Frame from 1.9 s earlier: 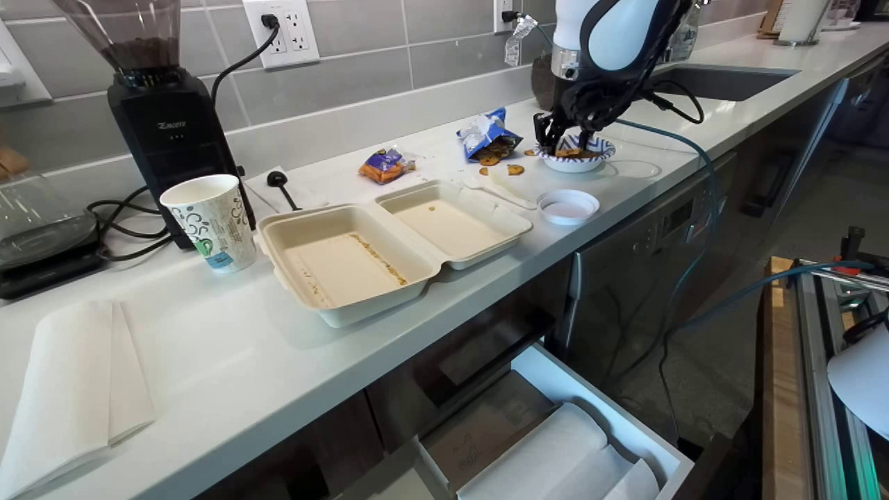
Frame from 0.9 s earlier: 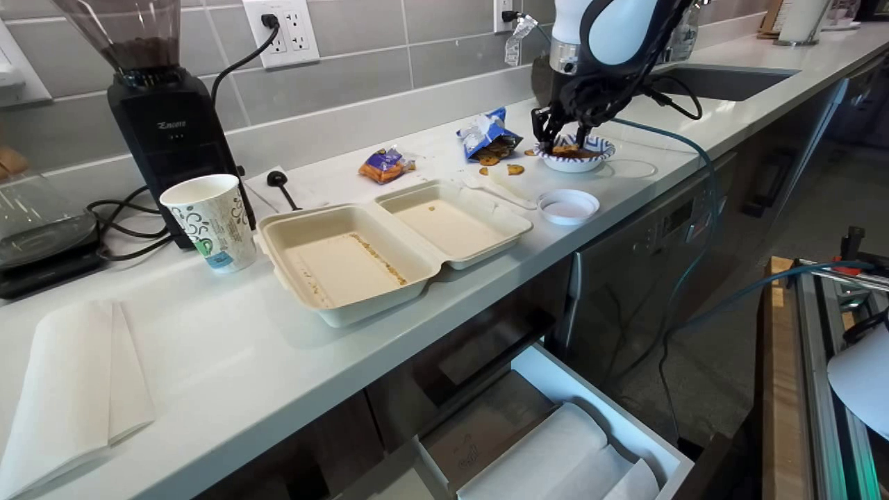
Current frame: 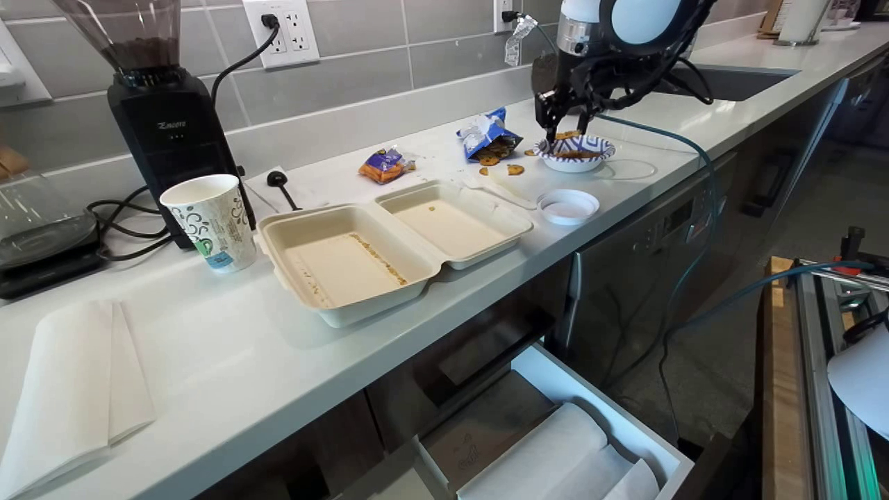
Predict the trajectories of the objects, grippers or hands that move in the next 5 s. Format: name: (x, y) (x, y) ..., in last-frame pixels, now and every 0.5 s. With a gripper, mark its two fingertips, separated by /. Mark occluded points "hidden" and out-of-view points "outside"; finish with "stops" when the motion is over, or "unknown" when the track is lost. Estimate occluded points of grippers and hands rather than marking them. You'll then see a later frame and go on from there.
brown pretzel crisp: (565, 136) (560, 134) (546, 141) (531, 149) (512, 160) (486, 176) (466, 219) (460, 246) stops
gripper: (578, 132)/(551, 141) (572, 130)/(545, 139) (560, 136)/(533, 146) (544, 143)/(520, 157) (520, 153)/(499, 169) (493, 164)/(474, 184) (464, 184)/(448, 212) (444, 170)/(422, 208) (486, 133)/(461, 163) (569, 69)/(538, 90) (612, 43)/(584, 62)

